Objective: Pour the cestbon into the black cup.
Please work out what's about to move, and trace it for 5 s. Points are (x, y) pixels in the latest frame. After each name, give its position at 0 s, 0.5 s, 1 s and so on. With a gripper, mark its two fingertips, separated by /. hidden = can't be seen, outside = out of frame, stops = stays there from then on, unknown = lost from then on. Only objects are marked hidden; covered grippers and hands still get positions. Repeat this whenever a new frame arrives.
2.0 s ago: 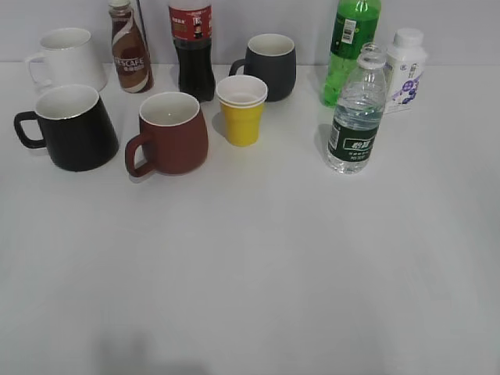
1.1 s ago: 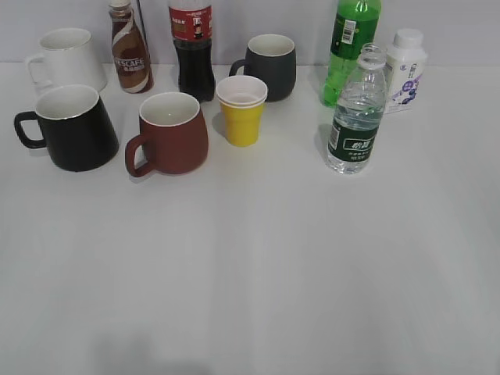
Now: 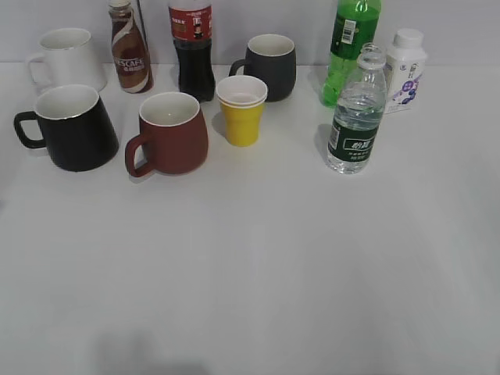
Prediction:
black mug: (72, 128) (72, 128) (72, 128) (72, 128) (66, 118) (54, 96) (42, 74) (32, 64) (30, 62) (33, 63) (36, 67)
robot's left gripper: outside outside/(2, 138) outside/(22, 147) (5, 131)/(29, 132) (24, 124)/(37, 124) (27, 116)/(31, 117) outside outside outside outside outside
robot's right gripper: outside outside outside outside outside outside outside (439, 87)/(483, 78) (435, 180)/(476, 179) (400, 154)/(450, 143) (351, 140)/(401, 134)

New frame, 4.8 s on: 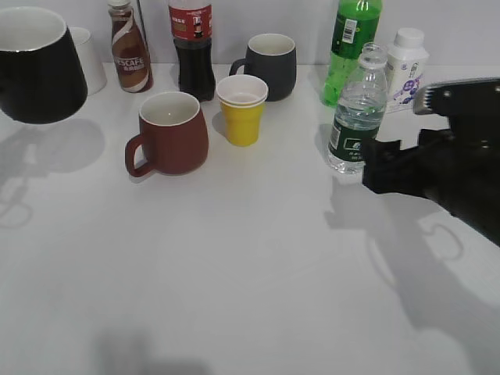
black mug: (35, 66) (38, 69) (60, 81) (164, 145) (204, 169) (215, 181) (216, 181) (215, 178) (203, 154) (179, 121) (98, 83)
clear Cestbon water bottle: (357, 112) (358, 112) (342, 102) (320, 77) (295, 71) (292, 49) (295, 35) (296, 32) (299, 58) (307, 55) (358, 45)
robot's left gripper: outside outside (11, 53)/(15, 54) (138, 102)/(141, 104) (169, 123)/(172, 125) (184, 134)/(187, 136) (182, 133)/(185, 135) (180, 128)/(183, 130) (170, 115)/(173, 117) (154, 95)/(157, 97) (17, 27)/(21, 27)
robot's right gripper: (366, 145)/(418, 138) (334, 132)/(379, 130) (325, 131)/(358, 124) (308, 101)/(331, 65) (288, 95)/(294, 49) (290, 72)/(289, 24) (301, 44)/outside (302, 39)/outside (298, 76)/(300, 29) (283, 77)/(316, 51) (353, 54)/(389, 46)

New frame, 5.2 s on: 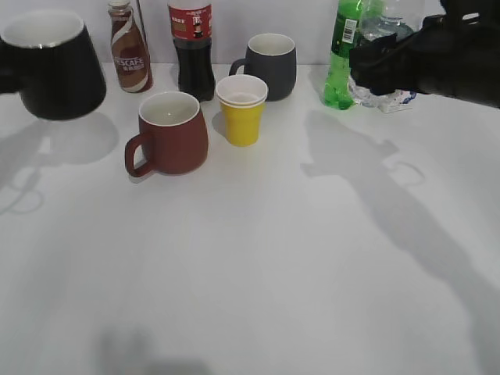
black mug: (53, 65) (68, 114) (73, 128) stops
clear Cestbon water bottle: (387, 46) (377, 61) (377, 63) (367, 76) (358, 89) (349, 100) (347, 104) stops
robot's left gripper: (5, 48)/(8, 48) (24, 104)/(27, 104) (30, 118)/(33, 118) (19, 120)/(35, 118) (5, 130)/(23, 129) outside/(5, 130) outside/(8, 123) outside outside stops
robot's right gripper: (357, 57)/(394, 49) (350, 77)/(385, 68) (350, 77)/(385, 69) (350, 77)/(385, 69) (342, 90)/(375, 84) (326, 126)/(355, 121) (321, 126)/(364, 119) (356, 32)/(411, 18) (462, 60)/outside outside outside

